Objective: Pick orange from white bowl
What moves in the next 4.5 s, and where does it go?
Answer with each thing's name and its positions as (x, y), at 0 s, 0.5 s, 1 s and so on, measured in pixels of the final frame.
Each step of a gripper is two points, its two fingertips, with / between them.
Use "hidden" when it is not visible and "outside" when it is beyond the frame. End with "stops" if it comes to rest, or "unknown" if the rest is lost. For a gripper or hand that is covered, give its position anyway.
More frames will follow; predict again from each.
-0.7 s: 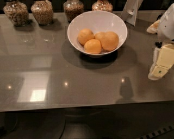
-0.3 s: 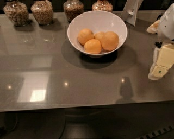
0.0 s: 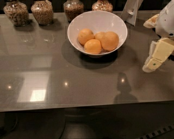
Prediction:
robot gripper with cream fingers: (146, 70)/(145, 25) (128, 51)/(133, 14) (122, 45)/(129, 11) (112, 44)/(122, 11) (107, 45)/(118, 15) (104, 46)/(114, 20) (103, 49)/(114, 26) (103, 51)/(114, 31) (104, 51)/(115, 32) (104, 51)/(113, 37)

